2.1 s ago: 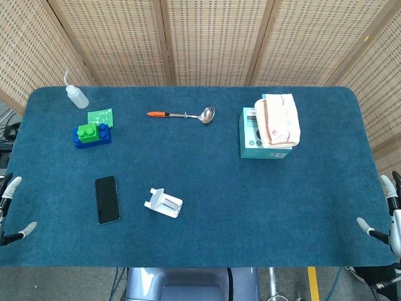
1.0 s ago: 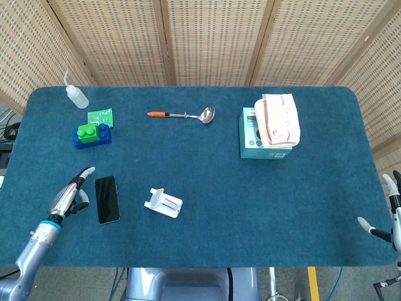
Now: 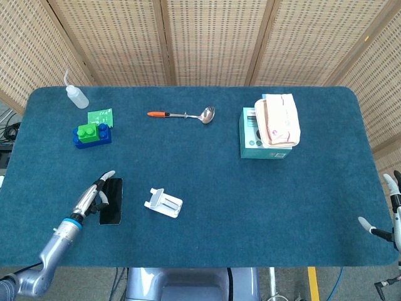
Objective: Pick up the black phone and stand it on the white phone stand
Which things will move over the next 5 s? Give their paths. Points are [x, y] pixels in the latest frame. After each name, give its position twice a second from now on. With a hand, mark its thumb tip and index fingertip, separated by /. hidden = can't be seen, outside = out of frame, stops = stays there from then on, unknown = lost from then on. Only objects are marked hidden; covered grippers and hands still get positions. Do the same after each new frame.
black phone: [112, 201] [117, 204] [117, 204] [117, 204] [116, 203] [116, 203] [108, 190] [105, 186] stops
left robot hand: [101, 193]/[115, 172] [119, 198]/[135, 177] [115, 209]/[136, 186] [114, 231]/[131, 229] [117, 233]/[130, 236] [117, 227]/[130, 233] [104, 210]/[118, 216] [93, 195]/[103, 182] [96, 194]/[96, 156] [109, 196]/[103, 158] [119, 194]/[112, 158]

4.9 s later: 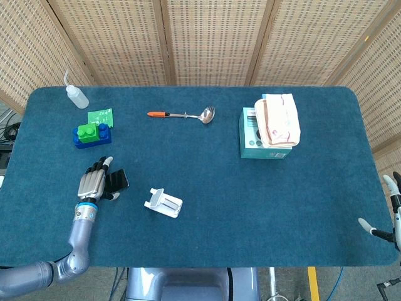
black phone: [105, 186] [105, 186] [105, 186] [107, 185] [111, 178] [131, 176] [149, 186] [152, 194] [154, 194] [155, 194] [157, 198]
left robot hand: [118, 194]/[112, 157] [119, 193]/[113, 161] [119, 193]/[114, 167] [121, 192]/[116, 170] [125, 186]/[120, 163] [143, 187]/[142, 159] [152, 199]/[160, 170] [150, 208]/[162, 179] [154, 206]/[162, 179] [155, 207]/[164, 181] [157, 211]/[165, 184]
right robot hand: [359, 219]/[383, 176] [359, 219]/[383, 176] [360, 219]/[385, 176] [360, 219]/[385, 176] [359, 219]/[384, 176] [358, 218]/[382, 175] [359, 215]/[382, 173] [361, 212]/[385, 171] stops

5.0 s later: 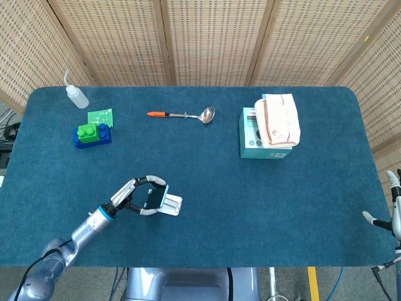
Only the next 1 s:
left robot hand: [157, 211]/[165, 184] [155, 212]/[160, 166] [142, 206]/[140, 159]

